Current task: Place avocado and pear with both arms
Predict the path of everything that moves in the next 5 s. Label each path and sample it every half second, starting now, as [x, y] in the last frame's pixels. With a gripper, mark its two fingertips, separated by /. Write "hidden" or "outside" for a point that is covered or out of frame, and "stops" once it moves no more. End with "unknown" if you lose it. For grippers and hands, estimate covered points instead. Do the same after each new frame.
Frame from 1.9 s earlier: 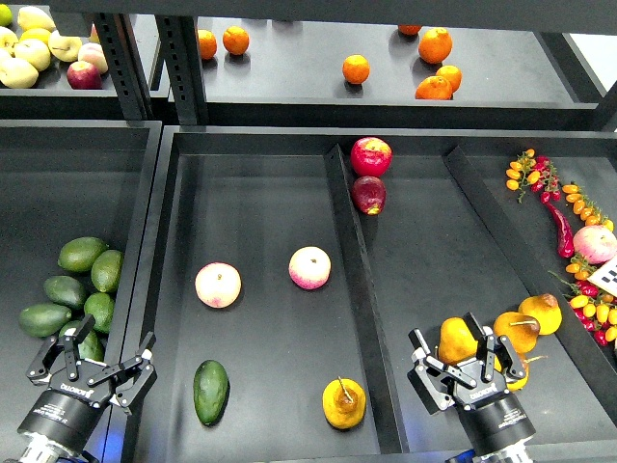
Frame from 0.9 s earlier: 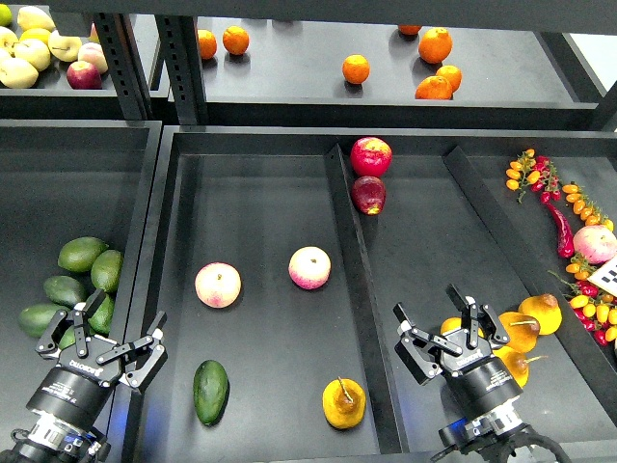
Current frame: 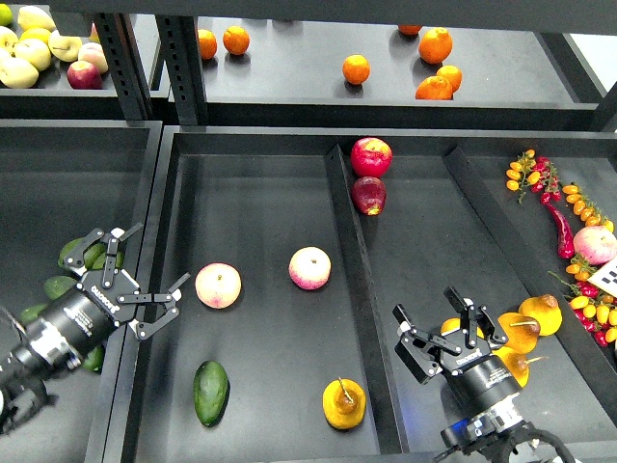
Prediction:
green avocado: [210, 392] [210, 392] [210, 392] [210, 392] [210, 392] [210, 392] [210, 392] [210, 392] [209, 392] [211, 386] [220, 327]
robot's left gripper: [141, 243]/[190, 283] [179, 259]/[170, 316] [225, 339]/[183, 374] [251, 370]/[202, 389] [256, 387]/[204, 390] [239, 380]/[187, 380] [225, 387]/[174, 386] [221, 389]/[170, 389] [211, 392]/[177, 392] [200, 381]/[191, 382] [220, 311]/[210, 313]
robot's right gripper: [444, 296]/[398, 310] [441, 296]/[397, 308] [449, 286]/[406, 295] [461, 247]/[418, 253] [459, 230]/[416, 236] [463, 228]/[419, 233] [461, 228]/[418, 233] [462, 224]/[419, 229] [461, 224]/[417, 228] [461, 224]/[417, 228] [455, 224]/[412, 228]

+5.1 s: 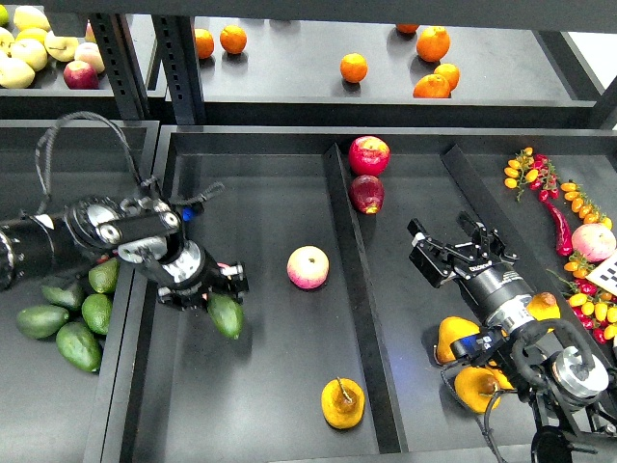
green avocado: [223, 312] [165, 304] [107, 297] [77, 309] [71, 310] [71, 307] [71, 307] [71, 307] hidden hidden hidden
robot's left gripper: [204, 274]/[194, 277] [106, 242]/[95, 247] [82, 285]/[68, 293] [75, 304]/[50, 317] [74, 298]/[27, 322] [87, 252]/[46, 288] [136, 201]/[125, 253] [183, 150]/[216, 202] [136, 176]/[189, 218] [127, 203]/[179, 242] [122, 202]/[175, 241]
robot's right gripper: [449, 225]/[406, 229] [480, 176]/[435, 176] [480, 178]/[436, 178] [478, 179]/[433, 178] [471, 180]/[427, 181] [467, 181]/[423, 182] [454, 201]/[410, 203] [449, 214]/[407, 218] [462, 232]/[419, 249] [440, 310]/[411, 351] [433, 320]/[416, 370]

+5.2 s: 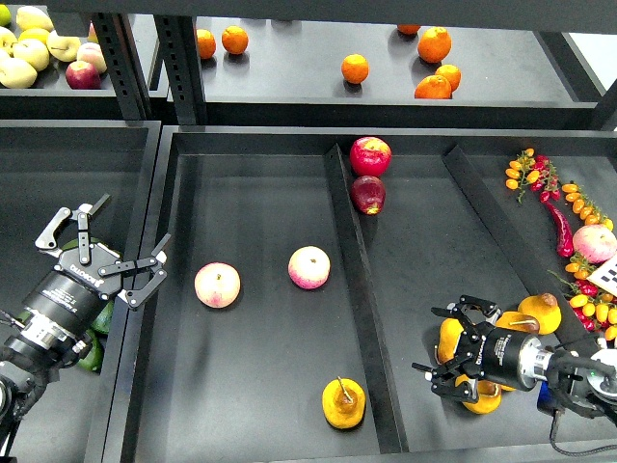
yellow pear: [343, 403] [343, 403] [343, 403] [343, 403] [343, 403] [343, 403] [343, 403] [341, 392] [354, 334] [401, 319] [437, 359]
robot's left gripper: [122, 204]/[175, 243] [124, 206]/[176, 245] [126, 208]/[178, 247] [126, 208]/[178, 247] [131, 209]/[182, 249] [133, 209]/[184, 249] [133, 209]/[184, 249] [134, 210]/[185, 249] [140, 213]/[190, 254] [143, 214]/[193, 255] [145, 215]/[195, 256]
robot's right gripper: [423, 322]/[407, 373] [398, 354]/[386, 407] [368, 373]/[358, 428] [357, 384]/[347, 436] [357, 384]/[348, 432] [349, 382]/[342, 413] [351, 390]/[347, 406] [354, 389]/[352, 397] [356, 327]/[353, 334] [436, 296]/[431, 303] [449, 351]/[445, 360]

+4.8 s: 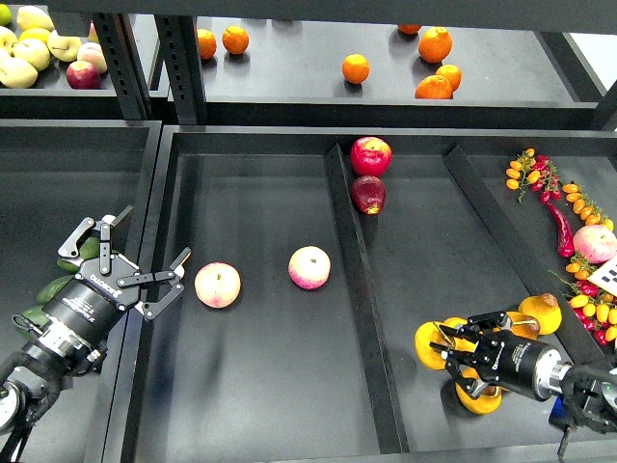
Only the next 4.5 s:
yellow pear: [437, 345] [437, 377] [433, 390] stops
robot's left gripper: [145, 215]/[194, 256] [146, 215]/[195, 256] [147, 216]/[196, 257] [146, 218]/[195, 259] [142, 233]/[191, 271] [131, 242]/[182, 278] [108, 269]/[161, 297] [89, 312]/[140, 328] [89, 264]/[144, 282] [84, 243]/[142, 262]
robot's right gripper: [447, 330]/[442, 338] [452, 371]/[447, 381] [456, 372]/[441, 402] [458, 321]/[437, 360] [429, 219]/[396, 258] [418, 193]/[374, 214] [444, 251]/[396, 269] [461, 287]/[412, 298] [434, 266]/[387, 278] [429, 264]/[381, 277]

